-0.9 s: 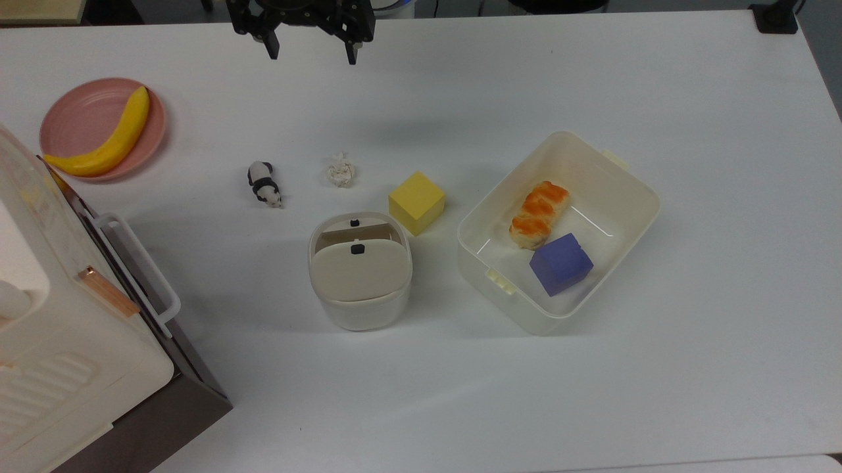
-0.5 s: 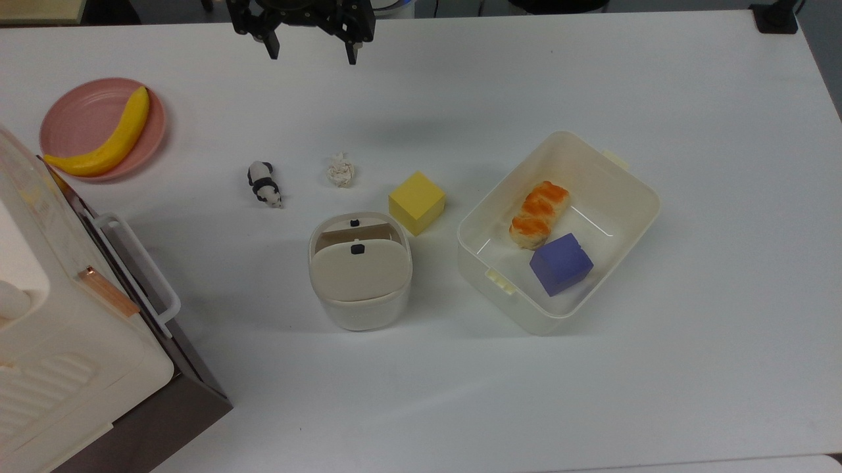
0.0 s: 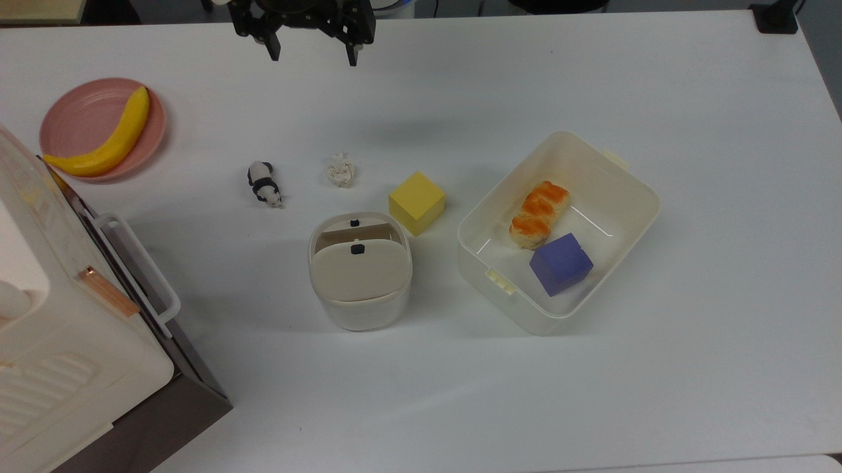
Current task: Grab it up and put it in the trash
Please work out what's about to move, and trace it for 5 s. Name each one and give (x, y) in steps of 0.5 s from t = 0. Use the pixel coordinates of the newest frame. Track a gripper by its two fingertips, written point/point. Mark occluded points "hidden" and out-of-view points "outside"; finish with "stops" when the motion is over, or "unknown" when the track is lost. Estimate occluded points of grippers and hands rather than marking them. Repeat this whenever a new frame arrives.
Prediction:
crumpled white paper: (341, 171) (341, 171) (341, 171) (341, 171) (341, 171) (339, 172) (330, 179) (342, 178) (343, 195) (343, 204) (343, 204)
gripper: (280, 56)/(350, 60) (289, 72)/(357, 73) (316, 104)/(378, 103) (305, 137)/(363, 135) (309, 151)/(363, 148) (308, 172)/(351, 167) (329, 166)/(330, 166) (335, 166)/(353, 165) (335, 202)/(400, 214) (304, 124)/(370, 123) (292, 175)/(348, 173)

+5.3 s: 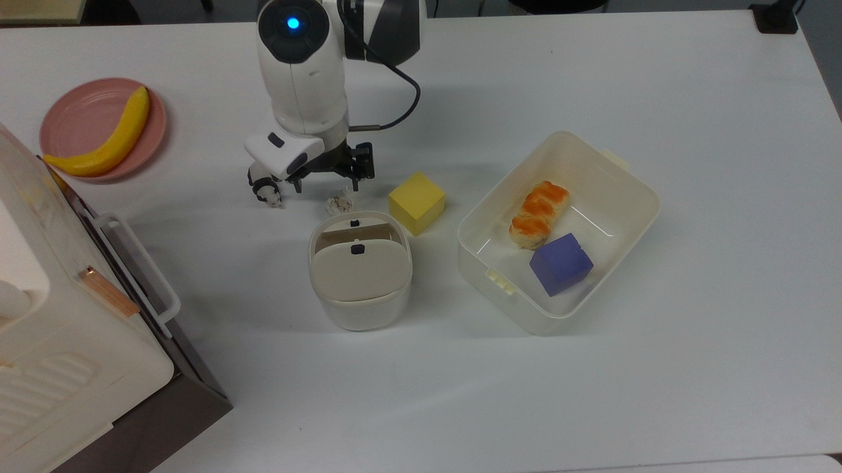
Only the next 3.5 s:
crumpled white paper: (343, 204) (345, 205) (346, 179) (347, 200) hidden hidden hidden hidden
gripper: (303, 188)/(355, 186) (340, 209)/(355, 208) (343, 180)/(353, 179) (347, 198)/(357, 199) (335, 233)/(390, 242) (303, 159)/(370, 166) (295, 92)/(363, 94) (301, 74)/(369, 80)

